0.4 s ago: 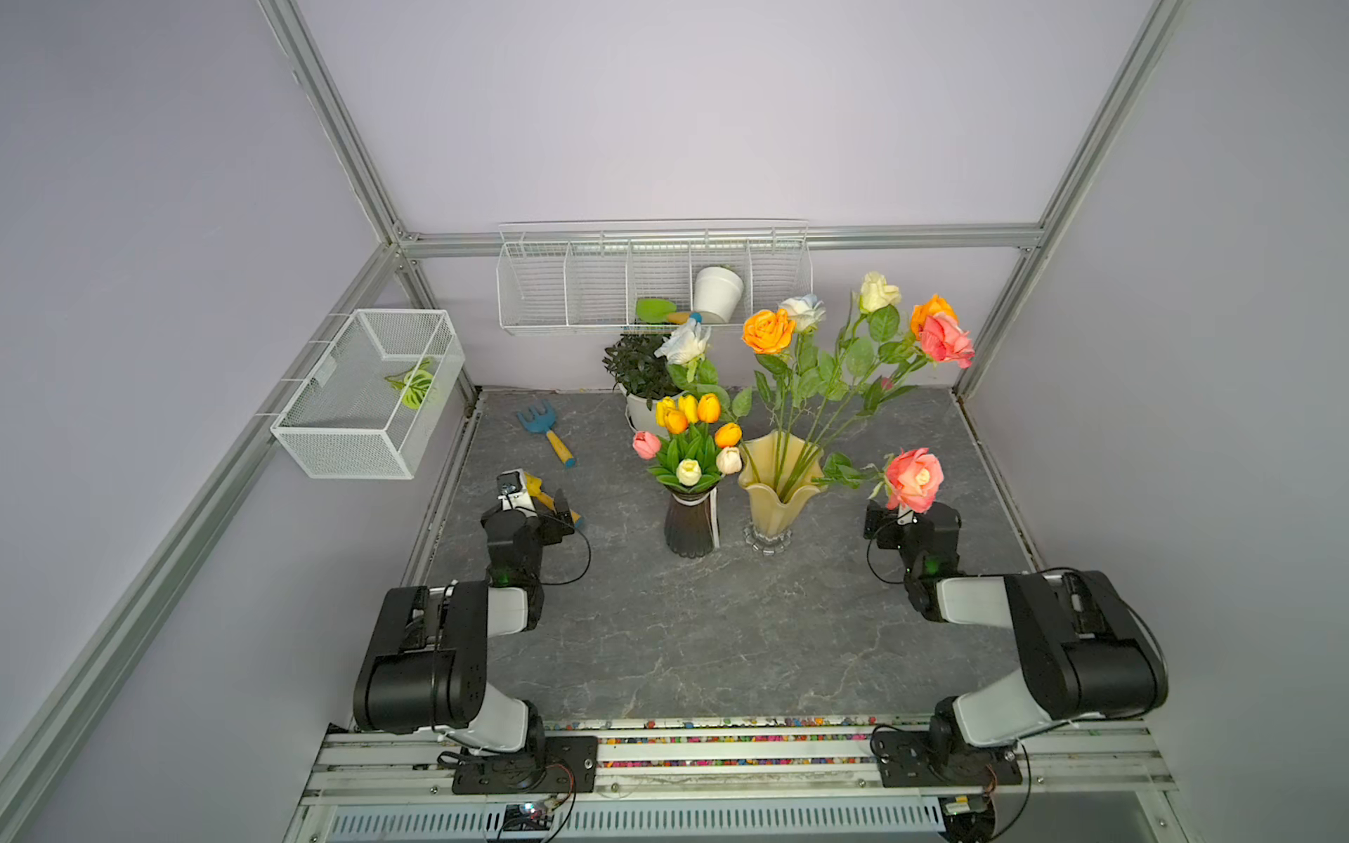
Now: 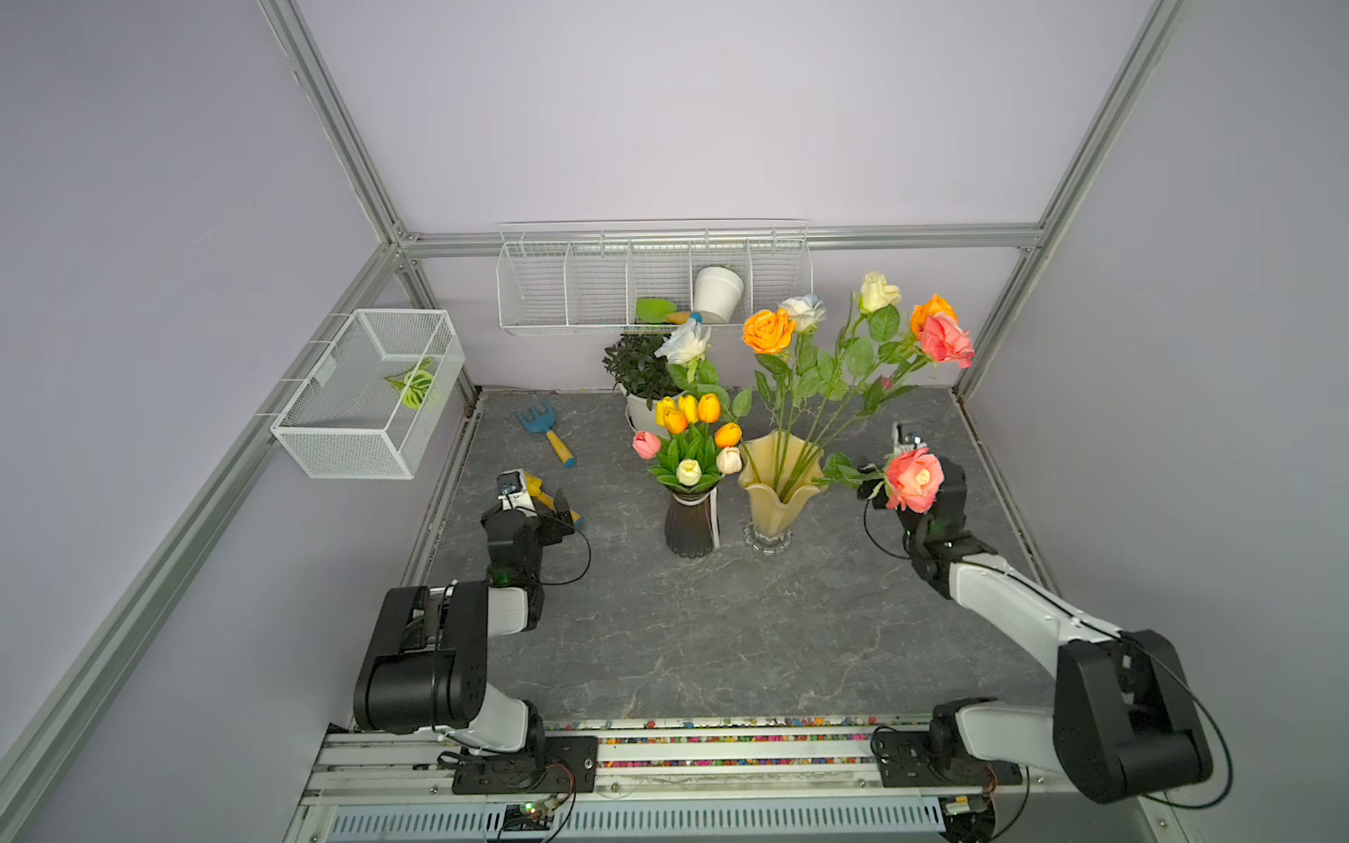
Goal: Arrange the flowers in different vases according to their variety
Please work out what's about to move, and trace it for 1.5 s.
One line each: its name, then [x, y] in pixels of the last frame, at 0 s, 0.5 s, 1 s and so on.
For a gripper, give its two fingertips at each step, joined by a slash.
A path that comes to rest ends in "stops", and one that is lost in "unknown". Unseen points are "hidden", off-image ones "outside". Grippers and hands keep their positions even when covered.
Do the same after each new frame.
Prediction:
robot's right gripper: [863, 458]/[918, 453] [866, 527]/[919, 522] [872, 506]/[927, 507] [878, 497]/[931, 501]

